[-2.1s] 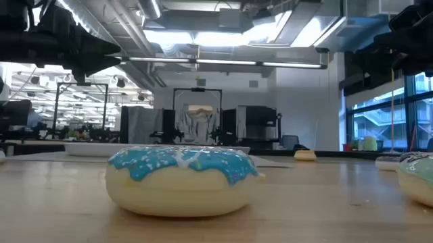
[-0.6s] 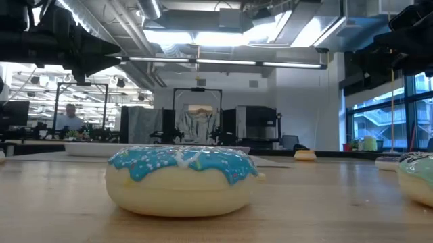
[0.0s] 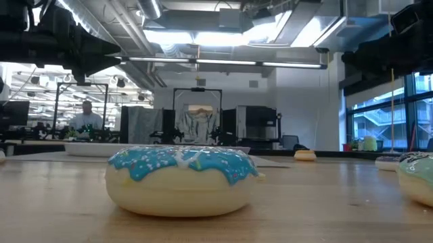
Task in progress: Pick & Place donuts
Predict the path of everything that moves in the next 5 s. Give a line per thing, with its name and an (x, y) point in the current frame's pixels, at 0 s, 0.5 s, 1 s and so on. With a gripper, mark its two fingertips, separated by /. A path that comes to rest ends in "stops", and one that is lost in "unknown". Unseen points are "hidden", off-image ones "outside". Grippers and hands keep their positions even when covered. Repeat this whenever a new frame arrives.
orange-yellow donut: (305, 155) (305, 155) (305, 155) (305, 155) (305, 155) (305, 155) (305, 155) (305, 155) (305, 156) (296, 148) (272, 128)
robot's left gripper: (121, 62)/(121, 52) (121, 62)/(121, 52) (121, 62)/(121, 51) (121, 63)/(121, 48) (128, 65)/(133, 55) (135, 66)/(142, 54) (139, 62)/(146, 50) stops
robot's right gripper: (359, 46)/(343, 57) (341, 50)/(335, 65) (335, 58)/(337, 74) (335, 58)/(338, 73) (336, 60)/(340, 76) (335, 28)/(338, 46) (302, 80)/(315, 90) (304, 139)/(315, 142) (304, 156)/(313, 158) stops

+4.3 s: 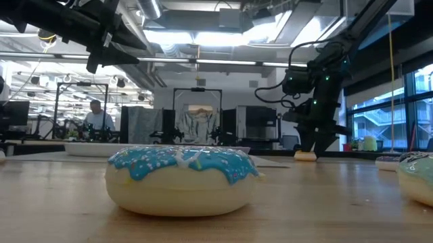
orange-yellow donut: (305, 156) (281, 136) (258, 115) (239, 117) (225, 132) (216, 142) (216, 142) (215, 142) (215, 142) (214, 142) (212, 146)
robot's left gripper: (140, 61)/(147, 50) (140, 61)/(147, 50) (140, 61)/(147, 50) (140, 61)/(147, 50) (140, 61)/(147, 50) (140, 61)/(147, 50) (146, 76)/(153, 66) (175, 96)/(184, 90) (195, 121)/(205, 119) (203, 131)/(214, 131) (197, 137)/(207, 138)
robot's right gripper: (304, 158)/(314, 160) (305, 156)/(312, 157) (272, 127)/(276, 129) (220, 125)/(224, 127) (215, 139)/(218, 141) (214, 143)/(221, 146) (215, 143)/(225, 147) (215, 143)/(225, 147) (215, 143)/(225, 147) (214, 142)/(224, 147) (212, 140)/(221, 146)

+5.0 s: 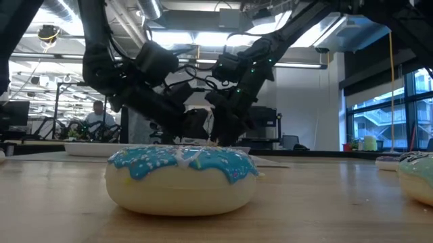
purple frosted donut: (390, 163) (390, 163) (390, 163) (390, 163) (391, 163) (391, 163) (364, 145) (302, 121) (247, 132) (230, 141) (228, 143)
robot's left gripper: (197, 137)/(207, 138) (195, 110)/(205, 111) (187, 80)/(194, 75) (183, 52)/(188, 44) (181, 51)/(186, 44) (181, 52)/(186, 44) (181, 52)/(186, 44) (180, 48)/(186, 39) (181, 48)/(186, 38) (181, 50)/(186, 40) (181, 52)/(185, 42)
robot's right gripper: (212, 140)/(221, 146) (217, 117)/(226, 123) (281, 108)/(290, 113) (373, 133)/(387, 135) (393, 152)/(410, 153) (398, 166)/(409, 167) (391, 161)/(394, 162) (268, 95)/(270, 97) (225, 128)/(226, 130) (233, 143)/(234, 144) (230, 144)/(234, 146)

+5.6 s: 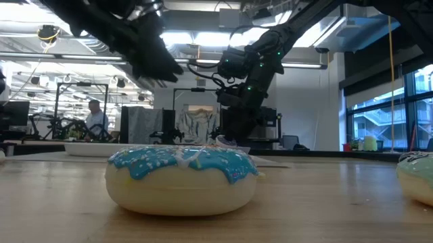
purple frosted donut: (226, 142) (225, 141) (223, 141) (220, 141) (219, 146) stops
robot's left gripper: (179, 82)/(184, 76) (204, 113)/(212, 112) (205, 127)/(214, 128) (211, 132)/(221, 134) (211, 129)/(221, 132) (195, 78)/(202, 76) (173, 65)/(176, 58) (43, 98)/(55, 90) outside outside outside
robot's right gripper: (226, 143)/(235, 146) (225, 142)/(235, 146) (222, 140)/(232, 145) (221, 139)/(231, 145) (225, 139)/(235, 144) (232, 113)/(239, 119) (241, 96)/(247, 104) (243, 99)/(249, 107) stops

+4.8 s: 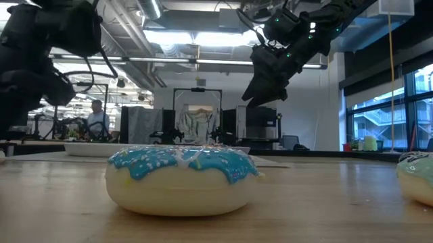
brown frosted donut: (0, 157) (0, 157) (43, 137) (85, 117) (140, 112) (189, 120) (190, 123) (187, 127) stops
robot's left gripper: outside outside outside (27, 136)/(31, 135) (159, 111)/(162, 109) (189, 126)/(191, 125) (190, 126)/(192, 125) (183, 131)/(185, 130) (182, 131)/(186, 129) (178, 134)/(186, 130) (176, 135)/(186, 130)
robot's right gripper: (243, 99)/(248, 107) (243, 99)/(248, 107) (243, 99)/(248, 107) (243, 99)/(248, 107) (234, 88)/(239, 96) (221, 91)/(225, 99) (201, 101)/(205, 107) (192, 98)/(195, 103) (192, 106)/(196, 111) (192, 107)/(196, 111) (188, 112)/(192, 116)

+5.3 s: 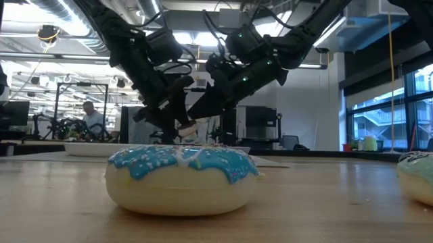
brown frosted donut: (187, 128) (182, 144) (183, 147) (183, 147) (183, 147) (183, 147) (183, 147) (183, 147) hidden hidden hidden
robot's left gripper: (177, 135)/(188, 128) (178, 133)/(189, 127) (184, 110)/(192, 102) (191, 96)/(194, 83) (180, 102)/(183, 90) (178, 123)/(187, 115) (191, 138)/(200, 136) (184, 139)/(195, 135) (181, 148)/(193, 147) (176, 167)/(188, 167) (180, 164)/(185, 163)
robot's right gripper: (188, 114)/(192, 117) (190, 126)/(195, 127) (219, 95)/(222, 99) (281, 106)/(284, 109) (291, 96)/(293, 100) (311, 104)/(310, 110) (314, 116)/(315, 120) (313, 115)/(314, 120) stops

